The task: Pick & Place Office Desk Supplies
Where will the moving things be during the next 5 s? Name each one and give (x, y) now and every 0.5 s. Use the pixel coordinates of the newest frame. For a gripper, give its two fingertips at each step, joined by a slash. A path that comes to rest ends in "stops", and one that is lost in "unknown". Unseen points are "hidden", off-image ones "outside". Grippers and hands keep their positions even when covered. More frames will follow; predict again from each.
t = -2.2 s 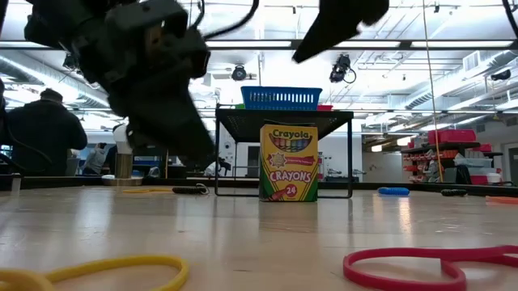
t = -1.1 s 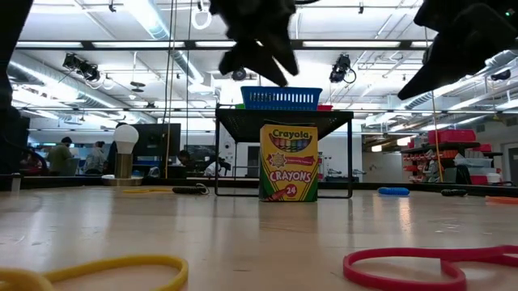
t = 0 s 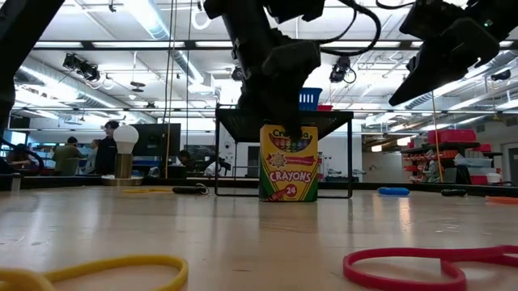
Crayola crayon box: (288, 162) (297, 96) (290, 17) (265, 38) (256, 70) (258, 92) (259, 100) hidden hidden hidden hidden
robot's left gripper: (285, 143)/(296, 139) (289, 101)/(294, 97) outside (249, 31)/(250, 28) (254, 73)/(254, 72) (259, 93)/(259, 92) (257, 97)/(257, 97) (259, 99)/(260, 98) (259, 95)/(261, 96) (250, 62)/(253, 60) (264, 33)/(264, 33)
robot's right gripper: (391, 104)/(390, 104) (386, 104)/(386, 104) (383, 98)/(382, 99) (377, 103)/(377, 103) (373, 108)/(373, 109) stops

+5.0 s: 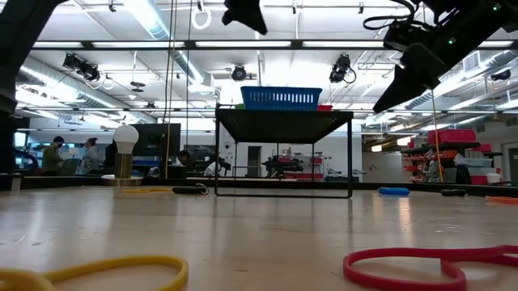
robot's left gripper: (264, 33)/(264, 33) (275, 23)/(276, 22) (259, 27)/(260, 27) (253, 35)/(253, 34) (253, 39)/(253, 39) (252, 48)/(252, 48) stops
robot's right gripper: (374, 110)/(374, 111) (374, 111)/(374, 111) (388, 101)/(388, 101) (418, 91)/(418, 92) outside outside outside outside outside outside outside

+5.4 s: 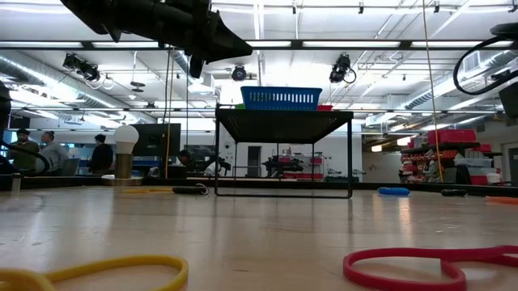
red rubber band: hidden hidden hidden (473, 112) (395, 103) (318, 93) hidden hidden hidden hidden hidden
robot's right gripper: outside outside outside (411, 58)/(411, 58) outside (283, 50)/(283, 50) (285, 83)/(288, 84) (275, 59)/(282, 62) (307, 50)/(307, 50) (351, 80)/(351, 80) (359, 106)/(359, 106)

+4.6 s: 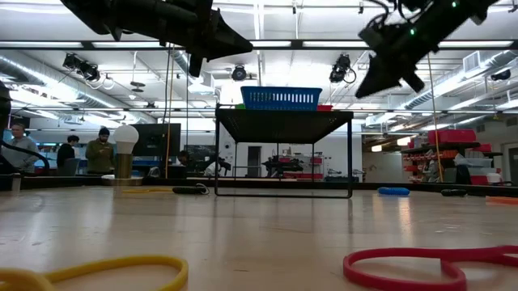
red rubber band: hidden hidden hidden hidden hidden hidden hidden (205, 53) (254, 57) (270, 78) (276, 80)
robot's left gripper: (252, 46)/(252, 46) (256, 33)/(256, 33) (184, 59)/(184, 58) (19, 123)/outside outside outside outside (209, 10)/(209, 10) (261, 25)/(261, 25) (279, 57)/(279, 57) (282, 52)/(282, 52)

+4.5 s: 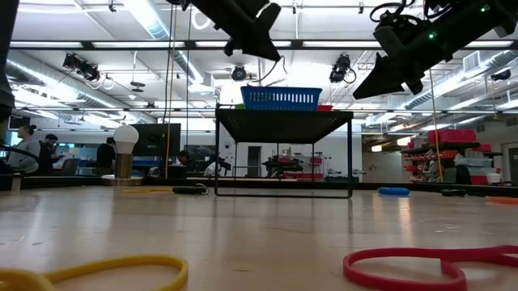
red rubber band: (270, 78) (276, 80) (280, 82) hidden hidden hidden hidden hidden hidden hidden hidden
black coiled keychain: (454, 192) (454, 192) (454, 192) (454, 192) (454, 192) (454, 192) (454, 192) (454, 192) (450, 192) (399, 136) (334, 77)
robot's left gripper: (279, 57)/(279, 57) (282, 52)/(282, 52) (281, 70)/(281, 69) (268, 82)/(275, 77) (250, 54)/(250, 54) (217, 44)/(218, 43) (210, 63)/(210, 62) stops
robot's right gripper: (354, 96)/(354, 96) (354, 96)/(354, 96) (354, 95)/(354, 96) (354, 96)/(354, 96) (353, 96)/(354, 96) (407, 117)/(407, 117) (429, 164)/(440, 165) (437, 190)/(450, 190) (439, 194)/(441, 194) (394, 130)/(395, 130) (314, 79)/(315, 79)

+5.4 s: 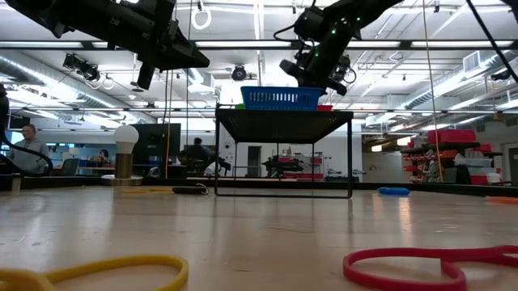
yellow rubber band: (89, 278) (89, 278) (89, 278) (89, 278) (89, 278) (89, 278) (89, 278) (89, 278) (91, 279) (136, 203) (192, 107)
robot's left gripper: (209, 63)/(209, 62) (209, 63)/(209, 62) (210, 62)/(210, 61) (210, 64)/(210, 64) (215, 75)/(216, 74) (203, 111)/(203, 111) (106, 98)/(104, 95) outside outside (38, 206)/(38, 206) (206, 48)/(206, 48)
robot's right gripper: (297, 107)/(299, 107) (296, 95)/(306, 98) (320, 50)/(321, 51) (399, 54)/(399, 55) outside/(516, 93) (480, 103)/(479, 103) (445, 96)/(444, 97) (444, 94)/(443, 94) stops

